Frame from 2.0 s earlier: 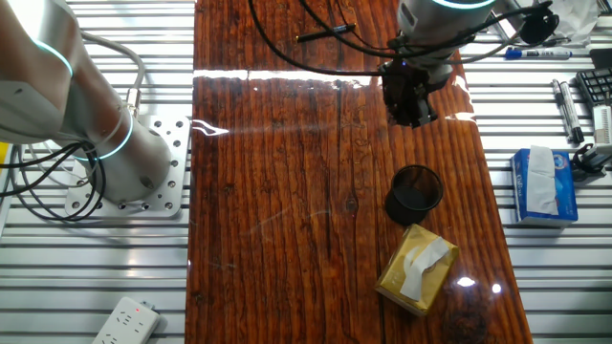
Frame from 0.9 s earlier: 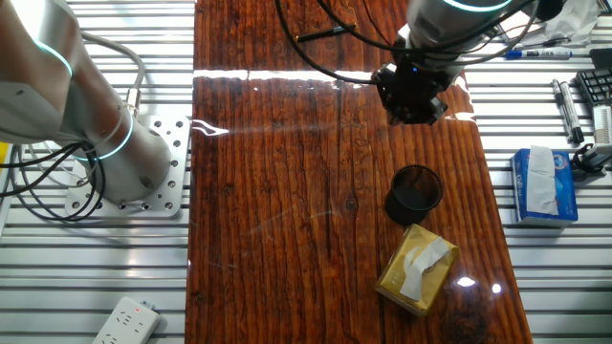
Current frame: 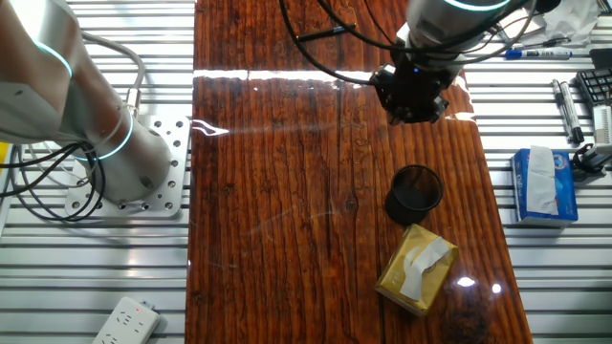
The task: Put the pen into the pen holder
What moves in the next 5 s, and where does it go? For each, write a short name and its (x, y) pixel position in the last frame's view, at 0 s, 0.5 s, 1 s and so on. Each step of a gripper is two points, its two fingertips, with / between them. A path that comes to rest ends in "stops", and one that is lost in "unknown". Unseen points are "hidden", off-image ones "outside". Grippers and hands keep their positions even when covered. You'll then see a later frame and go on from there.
gripper: (395, 122)/(395, 122) (387, 115)/(387, 115) (366, 85)/(366, 85) (359, 51)/(359, 51) (359, 42)/(359, 42) (359, 42)/(359, 42) (359, 42)/(359, 42) (359, 42)/(359, 42) (358, 42)/(358, 42) (346, 41)/(346, 41) (341, 27)/(341, 27)

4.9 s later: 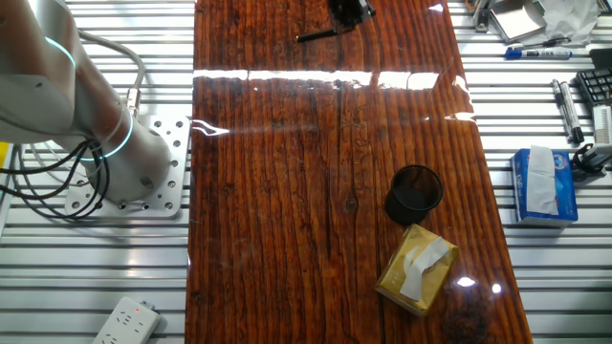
gripper: (341, 27)/(341, 27) (336, 9)/(336, 9) (336, 9)/(337, 10) (335, 9)/(339, 16) (333, 14)/(337, 20) (334, 15)/(338, 21) (333, 15)/(337, 22) (330, 16)/(334, 23) (328, 20)/(332, 26) (326, 26)/(331, 32) (326, 26)/(330, 33)

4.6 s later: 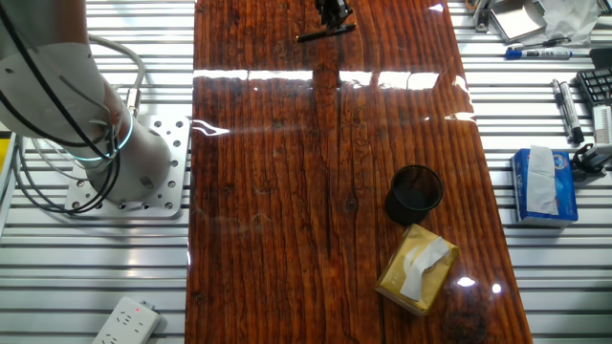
gripper: (326, 26)/(330, 32) (326, 26)/(330, 33) (325, 26)/(330, 32) (326, 26)/(330, 32) (325, 26)/(329, 32) (325, 26)/(329, 32) (325, 26)/(329, 33) (325, 27)/(329, 33) (323, 29)/(326, 35) (314, 30)/(317, 37) (313, 33)/(317, 40)

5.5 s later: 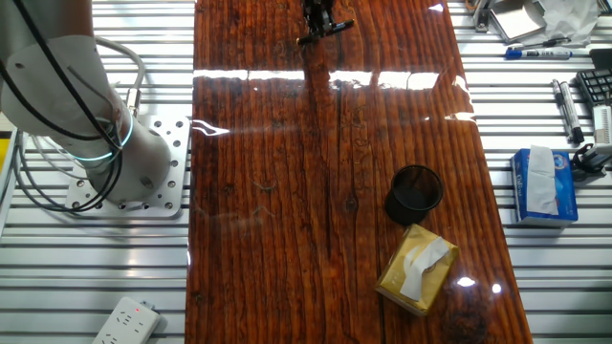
black pen with gold ends: (325, 32) (327, 32) (335, 32) (342, 33) (350, 33) (355, 32) stops
gripper: (314, 36)/(316, 39) (317, 37)/(318, 39) (323, 39)/(325, 41) (334, 40)/(336, 43) (341, 41)/(343, 44) stops

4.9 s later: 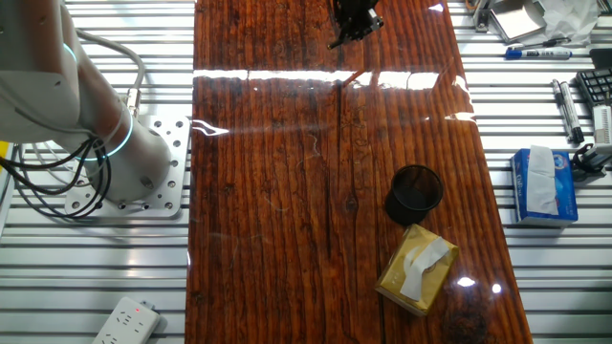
black pen with gold ends: (356, 32) (355, 33) (354, 42) (355, 77) (355, 97) (356, 114) (357, 130) (357, 129) (361, 128) stops
gripper: (344, 40)/(346, 43) (344, 40)/(346, 43) (344, 55)/(346, 58) (346, 86)/(349, 89) (346, 120)/(349, 122) (351, 129)/(355, 132) (354, 131)/(358, 134) (355, 132)/(359, 135) stops

